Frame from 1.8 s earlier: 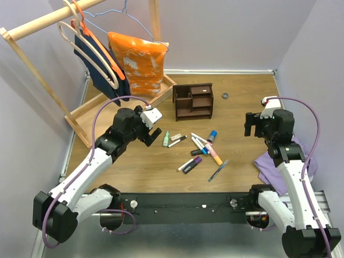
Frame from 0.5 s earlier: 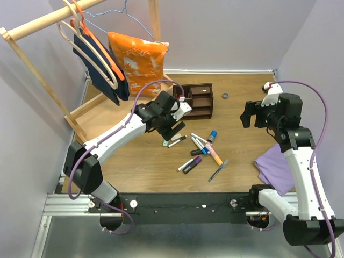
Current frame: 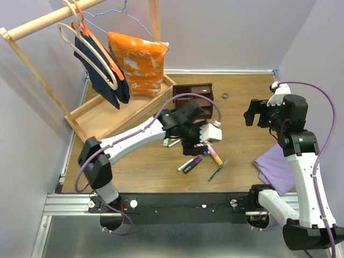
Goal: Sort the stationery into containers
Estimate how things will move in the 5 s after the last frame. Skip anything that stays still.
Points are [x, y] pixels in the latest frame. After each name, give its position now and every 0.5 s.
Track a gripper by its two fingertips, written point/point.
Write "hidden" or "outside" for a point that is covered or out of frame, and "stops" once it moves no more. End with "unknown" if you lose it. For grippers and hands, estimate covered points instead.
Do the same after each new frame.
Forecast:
orange highlighter: [214, 154] hidden hidden hidden hidden hidden [199, 83] [192, 80] [190, 82] [187, 85] [185, 92]
light-blue-capped white marker: [199, 146] [199, 146] [199, 146] [197, 146] [193, 146] [190, 147] stops
dark-blue-capped white marker: [202, 146] [202, 146] [202, 146] [200, 146] [198, 147] [195, 148] stops
robot's left gripper: [198, 140]/[197, 155] [226, 156]/[219, 167] [225, 162]/[218, 169] [222, 159]/[217, 165] [218, 162]/[215, 165] [228, 147]/[226, 150] [200, 70]/[202, 73] [196, 69]/[198, 72] [191, 75]/[193, 77] [190, 78]/[192, 80] [187, 74]/[193, 82]
robot's right gripper: [245, 113]/[265, 112] [260, 104]/[283, 106] [261, 104]/[284, 106] [259, 107]/[281, 109] [258, 107]/[280, 110] [257, 108]/[279, 110] [254, 103]/[275, 105] [259, 102]/[280, 105] [258, 104]/[278, 107] [257, 107]/[276, 109] [257, 109]/[278, 111]

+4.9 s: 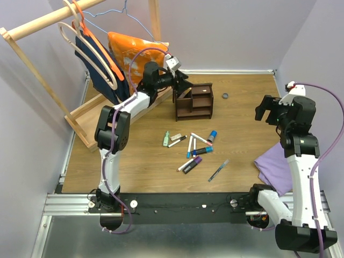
purple-capped black highlighter: [192, 165] [192, 165] [192, 165] [194, 164] [198, 163] [199, 164] [199, 156] [201, 121] [202, 88] [194, 82] [190, 88]
beige hanger: [88, 50] [83, 51] [80, 52] [82, 52] [85, 51] stops
robot's left gripper: [188, 76]/[193, 84] [192, 115]/[196, 127] [187, 161]/[190, 167] [196, 162]/[199, 170] [197, 160]/[201, 167] [202, 158]/[206, 166] [204, 162]/[206, 165] [226, 140]/[228, 143] [208, 81]/[210, 84] [195, 72]/[197, 75] [192, 83]/[194, 86]
robot's right gripper: [257, 108]/[278, 111] [251, 112]/[270, 111] [245, 112]/[262, 114] [245, 115]/[263, 116] [245, 116]/[263, 117] [245, 116]/[263, 117] [245, 117]/[263, 118] [247, 115]/[265, 115] [248, 112]/[266, 112] [249, 110]/[267, 110] [251, 108]/[269, 109]

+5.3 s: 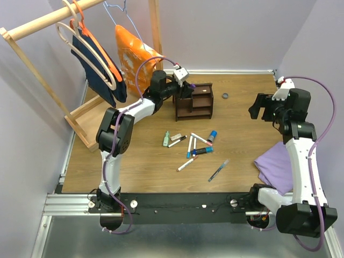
blue-capped black highlighter: [202, 151] [202, 151] hidden [202, 151] [202, 151] [200, 152] [196, 102] [191, 79] [187, 82] [185, 89] [184, 94]
robot's left gripper: [190, 85]/[193, 89] [190, 82]/[195, 90] [203, 153]/[202, 162] [209, 148]/[209, 157] [211, 149]/[211, 154] [213, 153]/[213, 155] [211, 89]/[211, 92] [197, 68]/[198, 70] [189, 74]/[190, 75] [188, 84]/[189, 85] [186, 84]/[189, 91]
robot's right gripper: [250, 109]/[268, 109] [250, 108]/[268, 108] [250, 117]/[269, 117] [251, 121]/[269, 121] [251, 121]/[270, 121] [250, 122]/[269, 121] [250, 117]/[269, 117] [255, 111]/[273, 111] [263, 106]/[281, 109] [262, 107]/[280, 110] [260, 110]/[277, 113]

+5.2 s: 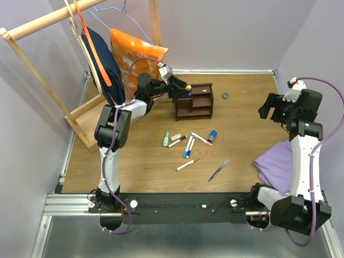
black-capped white marker: [177, 141] [177, 141] [177, 141] [177, 141] [177, 141] [181, 133] [189, 116] [198, 99] [191, 88] [186, 87] [183, 90]
robot's left gripper: [186, 83]/[190, 90] [188, 104]/[193, 113] [162, 131]/[170, 137] [162, 133]/[169, 138] [179, 135]/[184, 142] [183, 133]/[187, 139] [185, 137]/[185, 139] [211, 104]/[211, 104] [197, 82]/[197, 82] [191, 76]/[191, 76] [189, 79]/[189, 79]
robot's right gripper: [260, 110]/[277, 112] [257, 111]/[274, 113] [254, 116]/[270, 118] [245, 125]/[259, 119] [230, 130]/[240, 120] [232, 132]/[243, 122] [232, 132]/[243, 122] [233, 131]/[245, 122] [235, 127]/[248, 120] [235, 124]/[248, 117] [235, 121]/[247, 115]

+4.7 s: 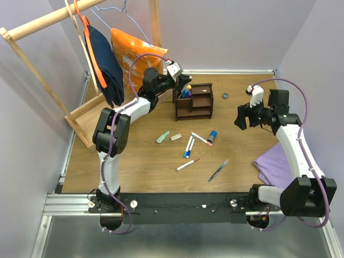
brown-capped white marker: [188, 164] [188, 164] [188, 164] [188, 164] [188, 164] [188, 164] [188, 164] [188, 157] [191, 121] [193, 86] [188, 77]
robot's left gripper: [190, 77]/[190, 78] [188, 84]/[188, 84] [182, 75]/[187, 83] [195, 105]/[200, 112] [190, 134]/[194, 139] [186, 146]/[189, 152] [193, 157]/[196, 163] [195, 159]/[196, 161] [197, 160]/[197, 160] [201, 80]/[201, 80] [193, 69]/[193, 69]
robot's right gripper: [235, 122]/[248, 116] [235, 121]/[247, 115] [235, 119]/[248, 112] [236, 121]/[249, 114] [236, 126]/[250, 119] [235, 129]/[248, 122] [235, 129]/[248, 122] [235, 131]/[248, 124] [234, 132]/[247, 125] [235, 130]/[248, 123] [235, 126]/[248, 120]

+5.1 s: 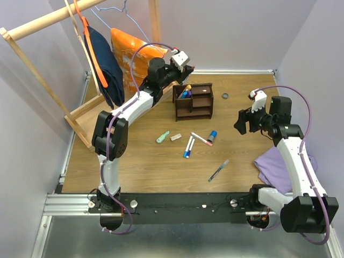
brown-capped white marker: [187, 76] [184, 88] [182, 91] hidden [183, 90] stops
robot's left gripper: [191, 68]/[192, 68] [187, 80]/[188, 80] [185, 80]/[190, 85] [188, 81]/[194, 87] [210, 145]/[213, 151] [214, 161]/[216, 168] [216, 163]/[218, 170] [218, 167]/[220, 173] [220, 164]/[223, 171] [221, 167]/[224, 173] [223, 168]/[224, 171]
robot's right gripper: [235, 125]/[248, 119] [234, 123]/[247, 118] [234, 123]/[247, 117] [238, 118]/[253, 113] [259, 107]/[276, 112] [257, 114]/[274, 120] [257, 115]/[274, 120] [256, 117]/[273, 122] stops

